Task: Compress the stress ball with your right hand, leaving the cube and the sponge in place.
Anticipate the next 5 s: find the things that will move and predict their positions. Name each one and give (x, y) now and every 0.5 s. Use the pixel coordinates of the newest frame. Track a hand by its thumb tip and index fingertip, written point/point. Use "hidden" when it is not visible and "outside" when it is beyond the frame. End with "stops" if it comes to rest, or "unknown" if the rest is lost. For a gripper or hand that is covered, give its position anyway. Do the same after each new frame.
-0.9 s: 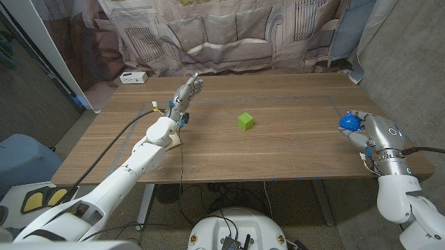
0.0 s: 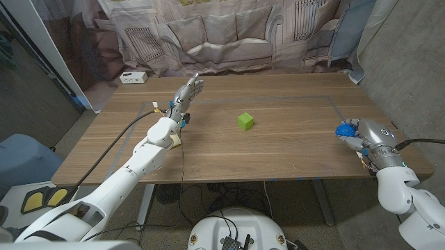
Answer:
blue spiky stress ball: (346, 131) (344, 133) (343, 137) (342, 141) (340, 144) stops
right robot hand: (338, 137)/(343, 123) (337, 138)/(341, 126) (335, 142)/(343, 128) (334, 145)/(342, 132) (332, 148)/(340, 135) (331, 149)/(338, 137) (330, 151)/(338, 138) (330, 152)/(339, 138) (329, 153)/(340, 137) (328, 154)/(341, 137) (326, 147)/(340, 134)

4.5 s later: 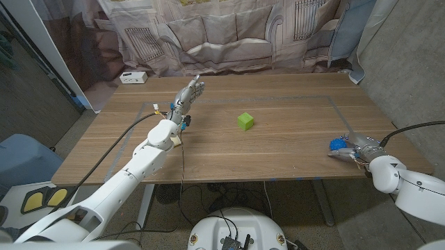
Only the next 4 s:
right robot hand: (328, 154)/(341, 137) (326, 147)/(340, 134) (324, 140)/(339, 130) (322, 133)/(337, 126) (318, 126)/(333, 118) (314, 118)/(328, 111) (306, 110)/(318, 105) (299, 104)/(308, 101) (295, 98)/(300, 97)

